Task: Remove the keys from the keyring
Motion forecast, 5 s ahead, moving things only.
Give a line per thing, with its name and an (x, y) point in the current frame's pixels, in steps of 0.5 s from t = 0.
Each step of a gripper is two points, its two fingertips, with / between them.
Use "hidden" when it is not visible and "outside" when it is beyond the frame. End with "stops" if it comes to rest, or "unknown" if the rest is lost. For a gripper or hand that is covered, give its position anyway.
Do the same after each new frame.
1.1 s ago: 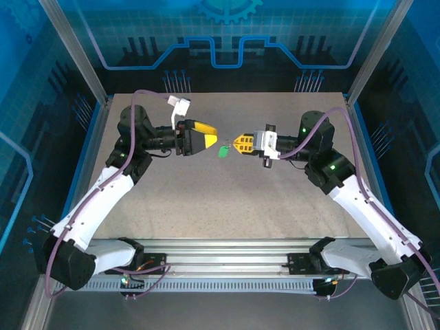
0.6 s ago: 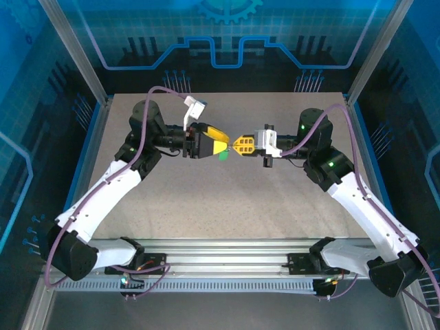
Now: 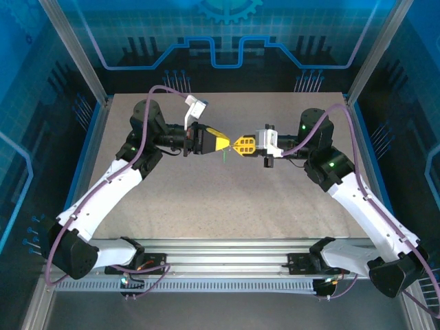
keyring with green tag: (225, 153) (224, 148) (218, 146) (220, 142) (219, 148) (218, 151) (217, 143) (216, 140) (204, 146) (191, 161) (183, 175)
small metal key: (235, 146) (233, 145) (228, 145) (229, 140) (228, 143) (228, 144) (224, 145) (224, 143) (235, 143) (247, 148) (254, 155)
robot's left gripper: (229, 142)/(229, 142) (225, 133)/(225, 133) (217, 126)/(217, 128) (208, 128)/(210, 132) (220, 137)/(219, 141) (220, 139)/(219, 139) (217, 132)/(217, 132) (216, 128)/(216, 128) (203, 135)/(203, 135) (184, 153)/(185, 153) (178, 169)/(179, 169)
robot's right gripper: (235, 146)/(235, 145) (230, 146)/(231, 145) (229, 145)/(229, 144) (230, 139)/(230, 138) (227, 144)/(227, 143) (227, 145)/(227, 144) (225, 143)/(225, 142) (224, 142)/(224, 141) (235, 144)/(235, 144) (250, 150)/(250, 150) (254, 158)/(255, 157)

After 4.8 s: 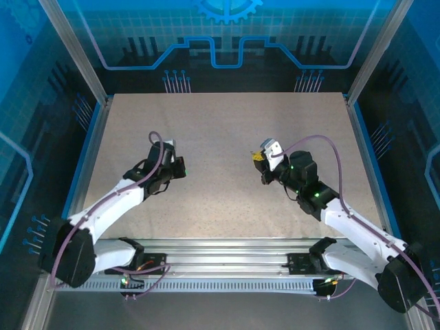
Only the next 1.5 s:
small metal key: (254, 154) (255, 156) hidden (263, 171)
robot's left gripper: (180, 164)/(181, 164) (174, 169)/(182, 167) (170, 165)/(188, 161) (169, 167)/(190, 163)
robot's right gripper: (254, 155)/(255, 155) (255, 158)/(256, 157) (266, 159)/(267, 159) (262, 163)/(268, 165)

